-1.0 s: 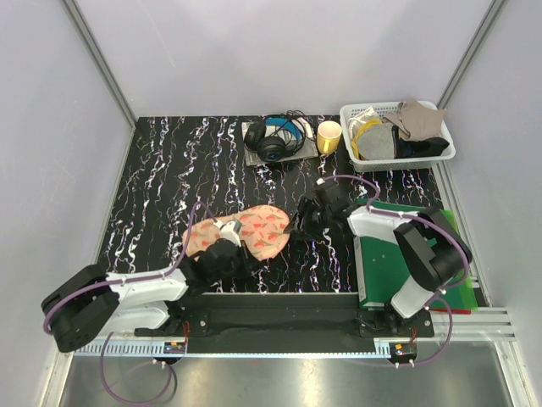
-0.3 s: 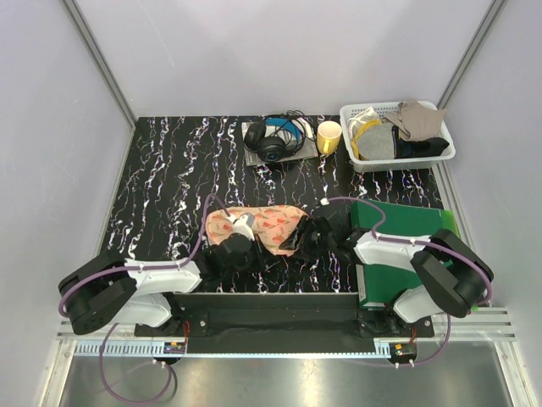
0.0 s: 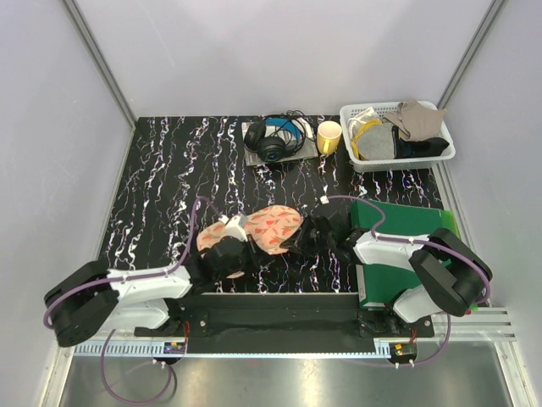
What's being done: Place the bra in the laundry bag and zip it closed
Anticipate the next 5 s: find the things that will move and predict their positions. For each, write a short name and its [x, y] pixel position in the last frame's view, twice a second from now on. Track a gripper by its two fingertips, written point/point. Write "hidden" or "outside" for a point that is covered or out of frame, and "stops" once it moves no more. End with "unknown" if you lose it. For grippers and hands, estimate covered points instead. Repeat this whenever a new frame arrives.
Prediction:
peach patterned laundry bag: [249, 237] [256, 220] [257, 218] [265, 217] [269, 215] [272, 215] [274, 214] [267, 210] [261, 215] stops
robot's left gripper: [273, 257]/[273, 257] [244, 255]/[244, 255] [258, 261]/[258, 261] [264, 264]/[264, 264] [246, 259]/[246, 259] [267, 263]/[267, 263] [274, 265]/[274, 265] [249, 252]/[249, 252] [267, 267]/[267, 267] [263, 258]/[263, 258] [246, 255]/[252, 255]
robot's right gripper: [283, 245]/[283, 245] [281, 224]/[288, 227] [272, 251]/[287, 260] [265, 250]/[266, 250] [266, 235]/[276, 241] [270, 254]/[289, 266] [281, 251]/[284, 254] [283, 236]/[285, 238] [271, 251]/[285, 261] [275, 251]/[275, 251] [274, 250]/[289, 257]

